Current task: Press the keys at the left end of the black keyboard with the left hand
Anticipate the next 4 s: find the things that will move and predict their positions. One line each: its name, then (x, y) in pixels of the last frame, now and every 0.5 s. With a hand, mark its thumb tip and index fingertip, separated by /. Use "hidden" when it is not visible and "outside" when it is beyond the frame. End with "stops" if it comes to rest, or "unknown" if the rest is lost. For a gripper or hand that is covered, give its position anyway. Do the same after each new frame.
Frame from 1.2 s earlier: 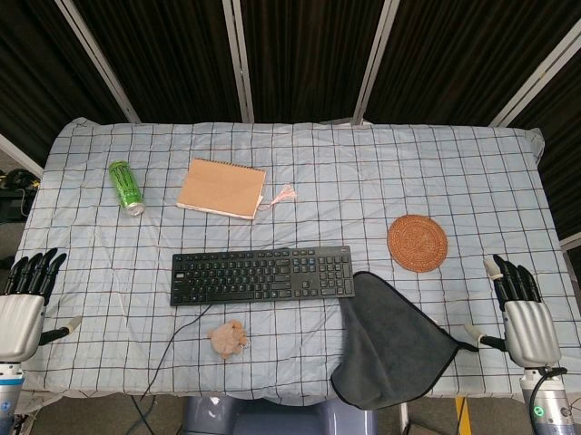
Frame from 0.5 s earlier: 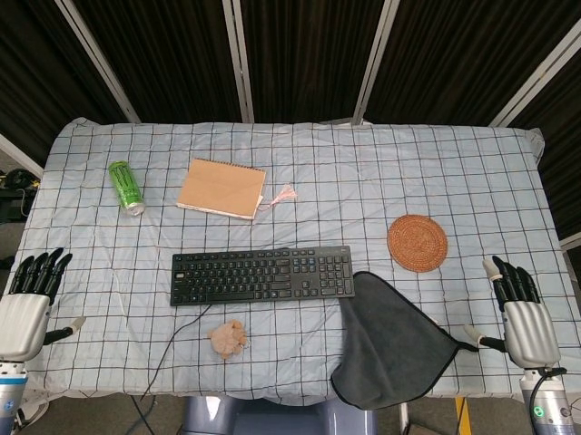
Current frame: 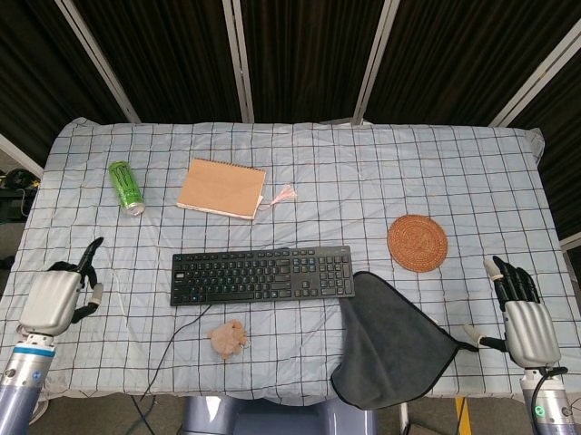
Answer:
left hand: (100, 285)/(102, 238) (143, 273)/(154, 237) (186, 280)/(201, 249) (196, 282)/(210, 254) (200, 284)/(210, 263) (202, 286)/(212, 267) (202, 286)/(212, 267) (201, 265)/(215, 232) (120, 304)/(116, 238)

